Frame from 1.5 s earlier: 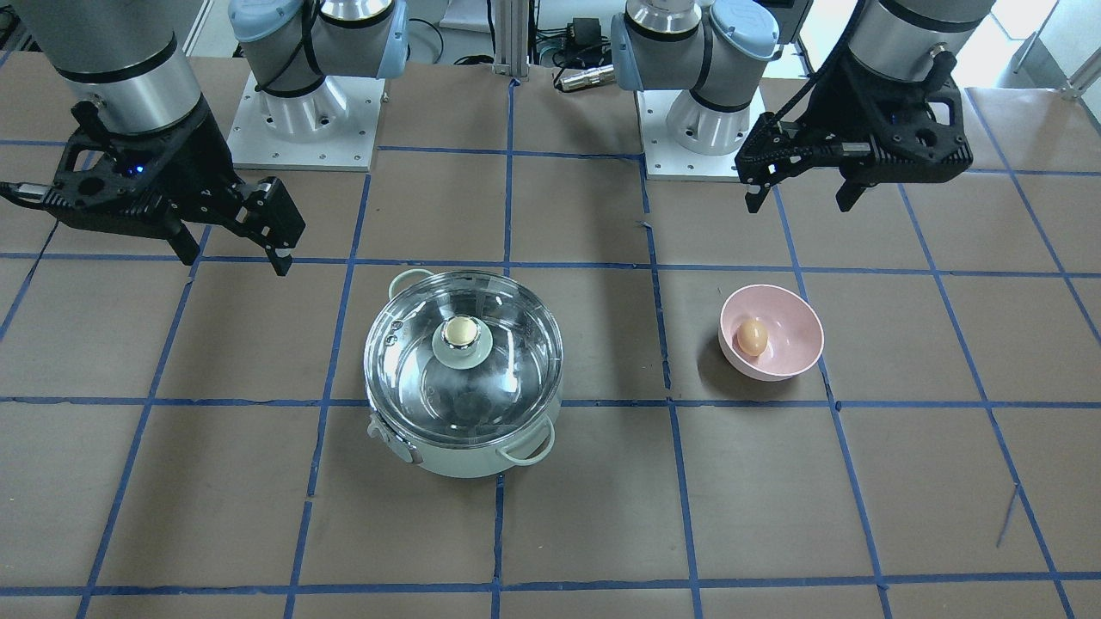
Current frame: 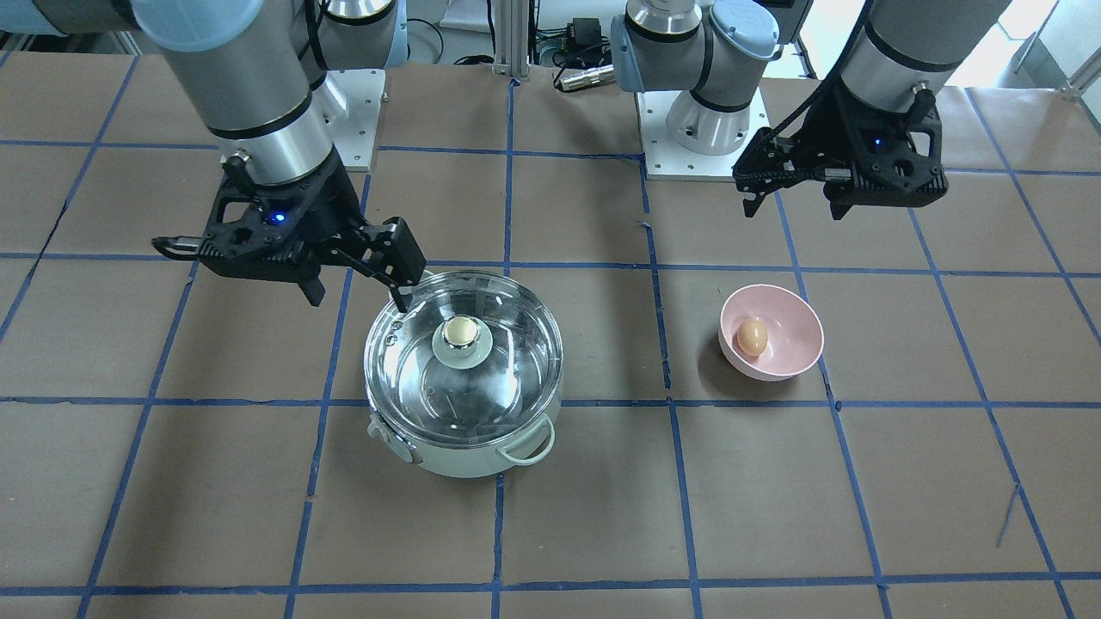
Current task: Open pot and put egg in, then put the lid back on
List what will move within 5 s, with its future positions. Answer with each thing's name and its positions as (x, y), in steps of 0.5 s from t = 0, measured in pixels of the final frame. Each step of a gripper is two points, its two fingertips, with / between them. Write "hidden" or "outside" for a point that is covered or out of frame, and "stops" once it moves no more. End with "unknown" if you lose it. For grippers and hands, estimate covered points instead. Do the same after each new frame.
glass pot lid with knob: (463, 356) (463, 356) (463, 356) (464, 356) (465, 353) (438, 337) (412, 321) (351, 306) (276, 291) (236, 281) (232, 276)
robot's left gripper: (828, 212)/(748, 210) (846, 250)/(777, 245) (826, 294)/(762, 291) (808, 316)/(747, 313) (806, 329)/(747, 323) (799, 331)/(742, 325) (798, 334)/(741, 327) (791, 336)/(736, 329) (782, 339)/(727, 332) (775, 341)/(726, 334) (759, 341)/(732, 338)
robot's right gripper: (404, 309)/(323, 302) (469, 326)/(392, 317) (502, 344)/(428, 335) (503, 349)/(431, 342) (490, 350)/(448, 346) (472, 336)/(431, 333) (423, 298)/(379, 294) (314, 272)/(269, 267) (283, 267)/(236, 263) (243, 270)/(196, 266) (245, 262)/(199, 259)

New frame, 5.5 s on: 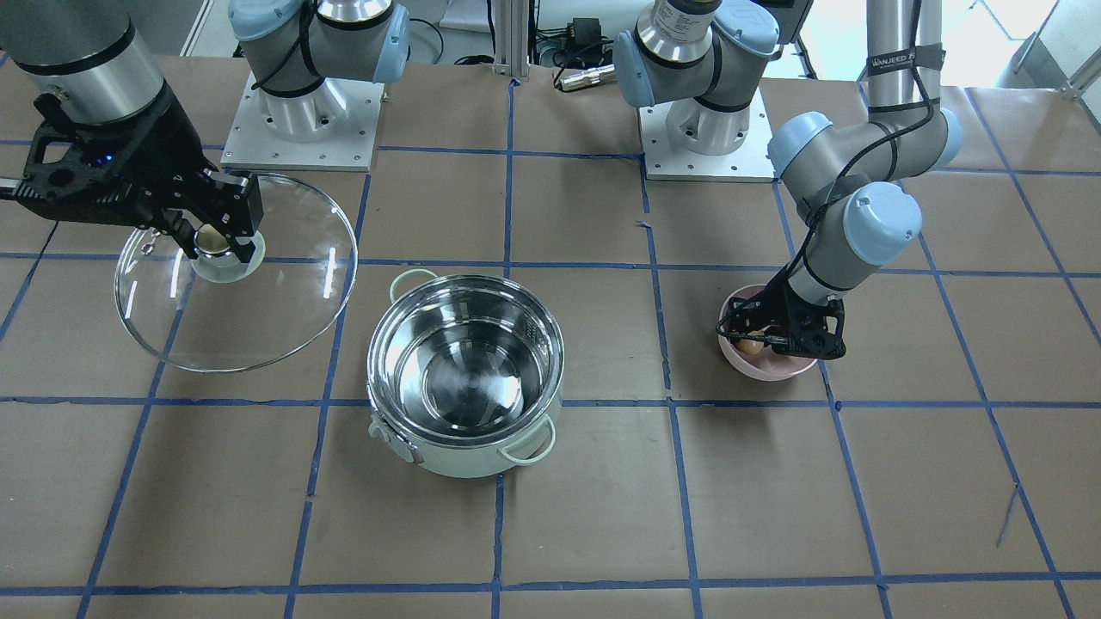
glass pot lid with knob: (236, 272) (236, 272) (234, 272) (233, 272) (229, 273) (227, 275) (226, 275) (225, 275) (230, 274) (295, 287) (376, 304)
brown egg: (752, 337) (753, 338) (762, 329) (743, 319) (659, 340) (577, 363) (546, 368) (514, 373) (519, 391) stops
robot's left gripper: (758, 341)/(732, 338) (763, 342)/(736, 339) (788, 324)/(759, 321) (781, 318)/(746, 314) (647, 348)/(610, 344) (559, 364)/(522, 359) (533, 372)/(498, 367) (532, 374)/(494, 369) (554, 359)/(489, 351) (691, 299)/(612, 301) (803, 210)/(723, 213)
robot's right gripper: (250, 257)/(205, 253) (248, 257)/(201, 255) (247, 258)/(200, 256) (247, 258)/(200, 257) (243, 259)/(197, 258) (239, 260)/(192, 259) (239, 260)/(192, 259) (239, 260)/(193, 259) (241, 259)/(194, 258) (311, 269)/(265, 267) (449, 308)/(405, 308)

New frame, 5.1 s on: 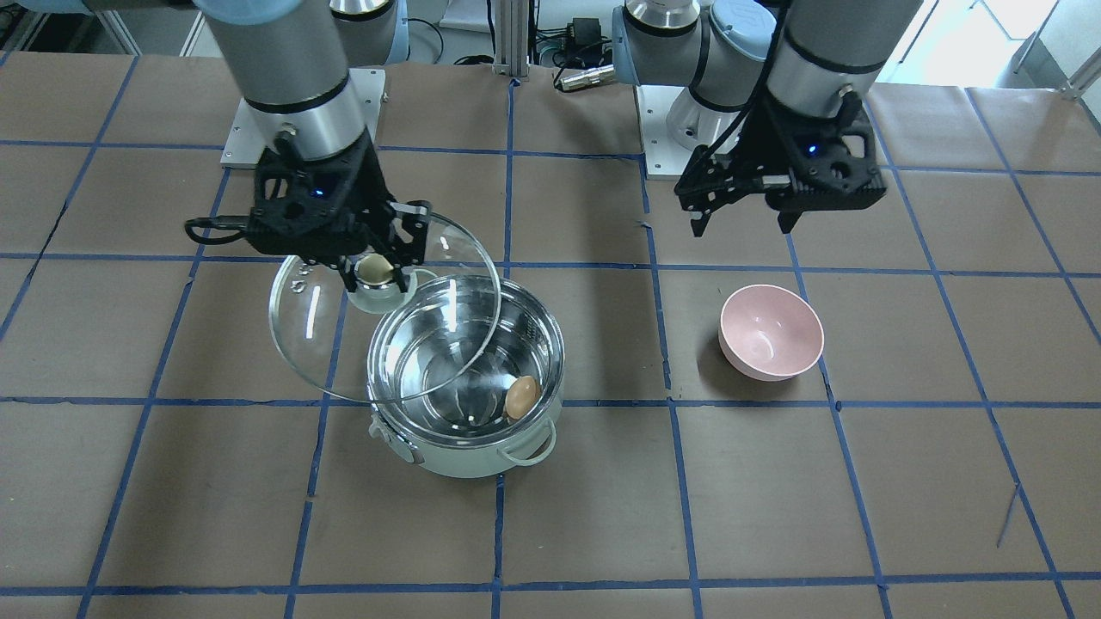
glass pot lid with knob: (385, 306) (436, 329) (481, 349) (472, 350) (464, 351) stops
robot's left gripper: (812, 205)/(732, 208) (842, 195)/(759, 199) (822, 187)/(739, 188) (833, 192)/(748, 194) (827, 192)/(744, 195) stops
robot's right gripper: (458, 313)/(413, 313) (506, 334)/(464, 334) (506, 336)/(466, 336) (493, 332)/(453, 334) (484, 336)/(445, 337) (486, 342)/(446, 345) stops

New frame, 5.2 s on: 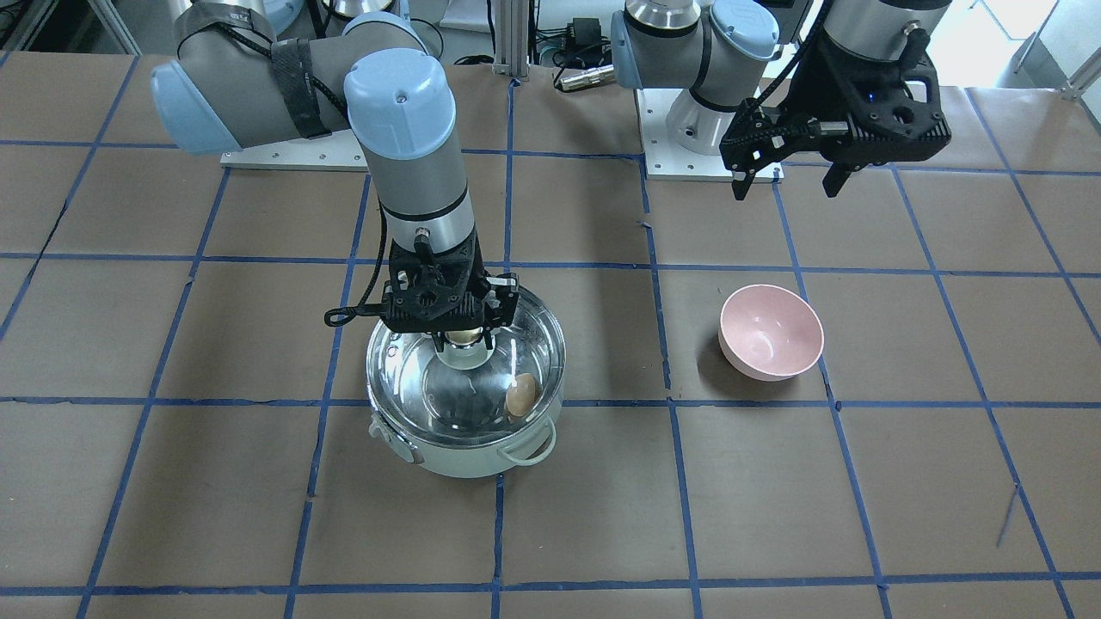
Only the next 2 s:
robot's right gripper: (490, 346)/(444, 348) (494, 349)/(425, 352) (418, 358)/(339, 355) (333, 296)/(250, 284) (313, 267)/(229, 253)

